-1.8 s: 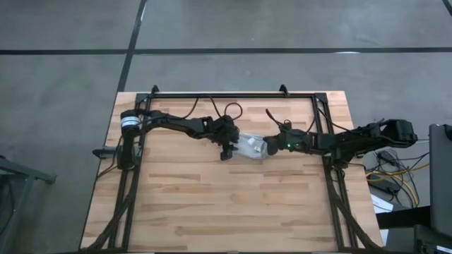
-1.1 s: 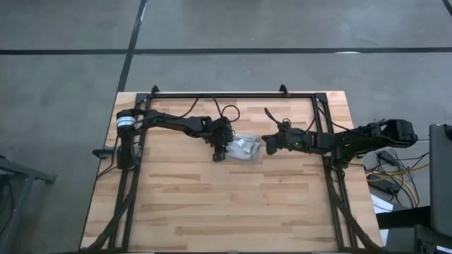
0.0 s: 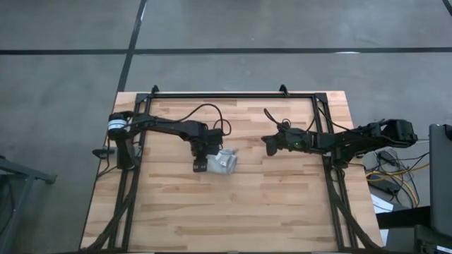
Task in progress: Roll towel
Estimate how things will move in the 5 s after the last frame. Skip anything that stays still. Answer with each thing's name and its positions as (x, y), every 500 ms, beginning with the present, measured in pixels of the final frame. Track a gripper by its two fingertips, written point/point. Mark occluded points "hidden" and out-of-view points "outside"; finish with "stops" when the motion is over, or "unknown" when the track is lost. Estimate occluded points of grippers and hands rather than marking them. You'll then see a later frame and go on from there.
robot's left gripper: (203, 159)/(203, 165) (203, 161)/(203, 166) (204, 152)/(205, 158) (212, 142)/(214, 148) (215, 141)/(217, 146) (208, 144)/(210, 149) (203, 146)/(205, 150) (202, 148)/(204, 151) stops
robot's right gripper: (261, 138)/(262, 138) (261, 140)/(262, 139) (261, 140)/(262, 139) (256, 150)/(257, 149) (242, 155)/(242, 154) (239, 158)/(239, 157) (235, 161)/(236, 160) (236, 163)/(236, 162) (235, 165)/(236, 164) (236, 166)/(237, 165) (238, 169)/(239, 168)

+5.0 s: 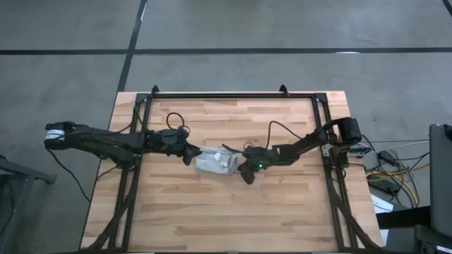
robot's left gripper: (199, 149)/(202, 152) (200, 149)/(202, 152) (197, 151)/(199, 154) (192, 157)/(196, 157) (189, 160)/(193, 158) (192, 161)/(196, 159) (196, 162)/(200, 160) stops

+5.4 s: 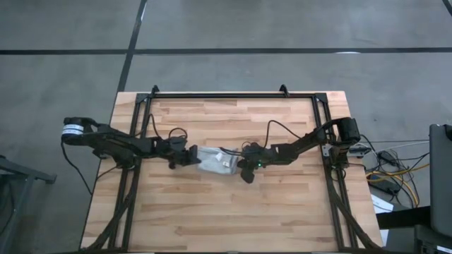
light grey towel: (218, 160) (220, 160) (223, 160) (226, 161) stops
robot's left gripper: (200, 162)/(200, 162) (205, 161)/(205, 161) (209, 159)/(209, 158) (220, 162)/(220, 162) (227, 164)/(227, 164) (228, 164)/(229, 164) stops
robot's right gripper: (237, 165)/(237, 164) (236, 165)/(237, 163) (236, 165)/(237, 163) (236, 165)/(236, 163) (236, 165)/(236, 164) (236, 165)/(236, 163) (236, 165)/(236, 163) (235, 160)/(235, 159) (236, 155)/(237, 154) (233, 155)/(233, 154) (229, 153)/(230, 152)

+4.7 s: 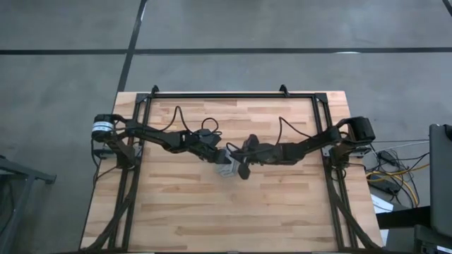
robot's left gripper: (228, 162)/(231, 163) (229, 162)/(232, 163) (229, 163)/(231, 163) (229, 156)/(231, 158) (217, 139)/(218, 141) (207, 126)/(208, 130) (205, 128)/(206, 133) (205, 129)/(206, 135) (196, 137)/(195, 144) (183, 144)/(181, 150) (178, 148)/(177, 154)
robot's right gripper: (230, 155)/(231, 154) (230, 155)/(230, 153) (231, 161)/(232, 160) (234, 162)/(235, 161) (234, 161)/(234, 160) (233, 161)/(234, 160) (233, 155)/(233, 153) (251, 139)/(251, 136) (268, 141)/(268, 139) (280, 146)/(279, 143) (291, 143)/(291, 141)

